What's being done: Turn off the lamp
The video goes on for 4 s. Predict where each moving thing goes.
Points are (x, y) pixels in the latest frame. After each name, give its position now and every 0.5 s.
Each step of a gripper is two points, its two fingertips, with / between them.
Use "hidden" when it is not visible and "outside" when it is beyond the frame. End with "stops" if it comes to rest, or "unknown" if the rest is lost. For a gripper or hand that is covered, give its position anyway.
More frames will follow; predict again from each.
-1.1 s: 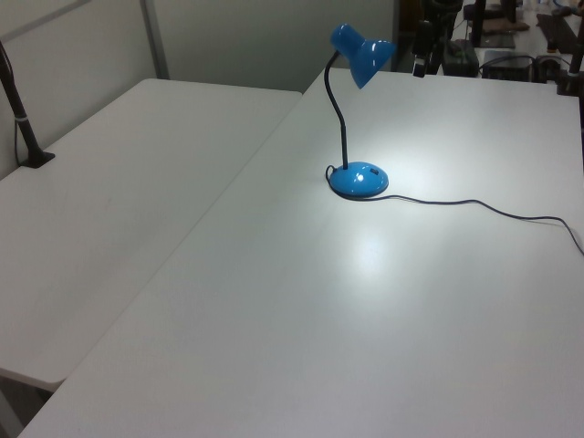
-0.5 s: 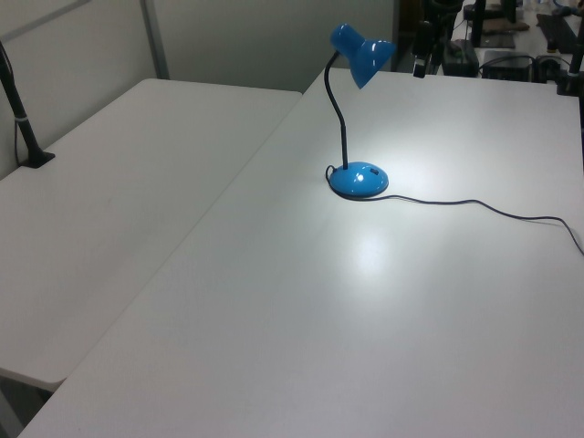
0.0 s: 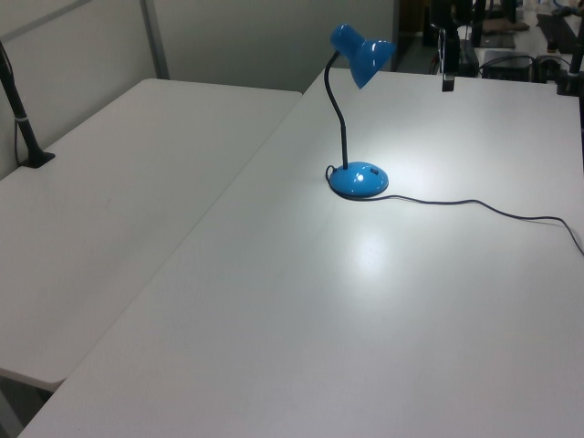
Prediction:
gripper: (445, 74)/(448, 91) (426, 127)/(427, 135) (392, 158)/(392, 158) (382, 163)/(382, 163) (380, 172)/(380, 172) (378, 172)/(378, 172) (396, 181)/(396, 181) (438, 139)/(434, 153) (445, 76)/(436, 92)

